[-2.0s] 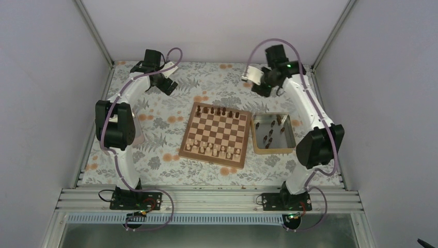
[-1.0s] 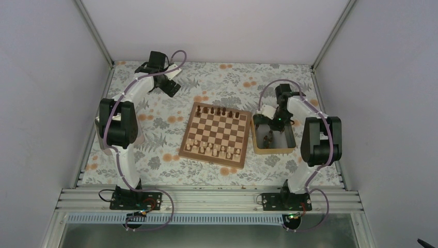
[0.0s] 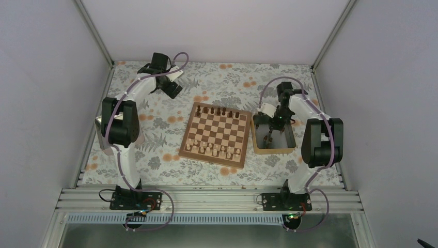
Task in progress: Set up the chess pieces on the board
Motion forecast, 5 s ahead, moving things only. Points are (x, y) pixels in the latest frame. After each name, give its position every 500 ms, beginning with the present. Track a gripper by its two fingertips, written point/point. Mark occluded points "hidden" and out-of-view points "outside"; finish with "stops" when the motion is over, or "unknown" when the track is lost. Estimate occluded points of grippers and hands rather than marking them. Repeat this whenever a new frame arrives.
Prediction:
dark pawn: (271, 132) (271, 132) (271, 132) (271, 131) (273, 121) hidden hidden (205, 116) stops
robot's right gripper: (271, 129)/(273, 125) (270, 132)/(272, 128) (272, 132)/(274, 129) (272, 131)/(273, 129) (272, 118)/(272, 116) (234, 102)/(234, 100) (213, 114)/(213, 112) (207, 113)/(207, 112) stops

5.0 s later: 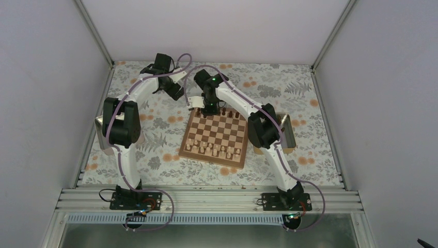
dark pawn: hidden (257, 126) (257, 126) (257, 126) (257, 126) (257, 126) hidden hidden hidden (211, 116) (211, 116)
robot's right gripper: (205, 116)/(205, 113) (210, 110)/(210, 106) (260, 126)/(262, 123) (261, 129)/(263, 125) (259, 125)/(261, 120) (258, 125)/(259, 124) (257, 106)/(257, 105) (218, 107)/(218, 105) (213, 114)/(213, 113) stops

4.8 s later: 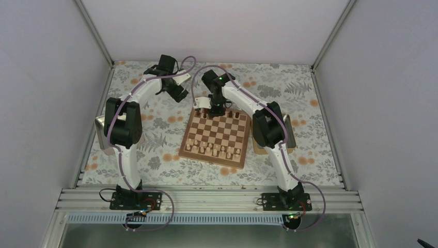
robot's right gripper: (211, 117)/(211, 115) (211, 116)/(211, 115) (211, 117)/(211, 114) (215, 110)/(215, 106) (260, 128)/(262, 125) (264, 137)/(266, 133) (265, 138)/(267, 134) (266, 137)/(267, 136) (262, 111)/(263, 109) (223, 108)/(223, 106) (218, 116)/(218, 115)

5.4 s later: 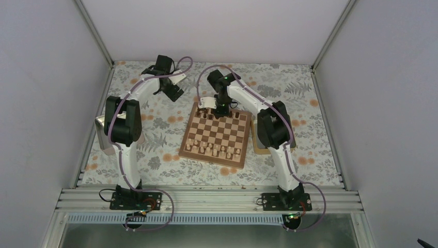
robot's right gripper: (217, 117)/(217, 116) (217, 117)/(217, 116) (216, 119)/(216, 115) (222, 105)/(222, 100) (268, 131)/(270, 126) (270, 137)/(272, 132) (271, 139)/(274, 134) (271, 141)/(273, 139) (271, 128)/(272, 126) (239, 109)/(240, 107) (226, 118)/(226, 116)

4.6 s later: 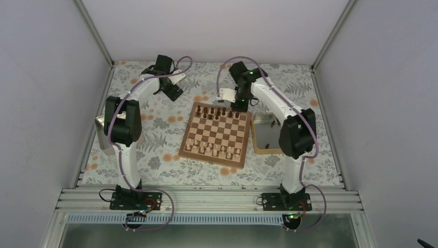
robot's right gripper: (235, 110)/(236, 108) (225, 119)/(225, 117) (222, 119)/(222, 117) (223, 119)/(223, 117) (224, 119)/(224, 117) (224, 119)/(224, 115) (274, 107)/(278, 101) (281, 129)/(285, 123) (283, 130)/(286, 126) (284, 129)/(285, 128) (268, 106)/(269, 104)

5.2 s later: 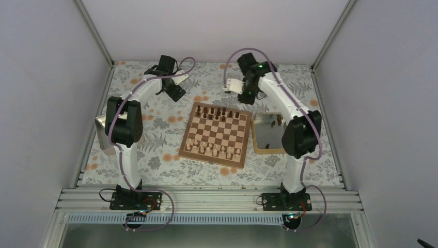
robot's right gripper: (243, 101)/(243, 99) (232, 116)/(232, 115) (229, 121)/(229, 120) (229, 121)/(229, 120) (230, 120)/(230, 118) (230, 120)/(230, 117) (233, 113)/(233, 108) (284, 121)/(288, 117) (277, 123)/(280, 119) (273, 124)/(276, 120) (273, 122)/(274, 121)

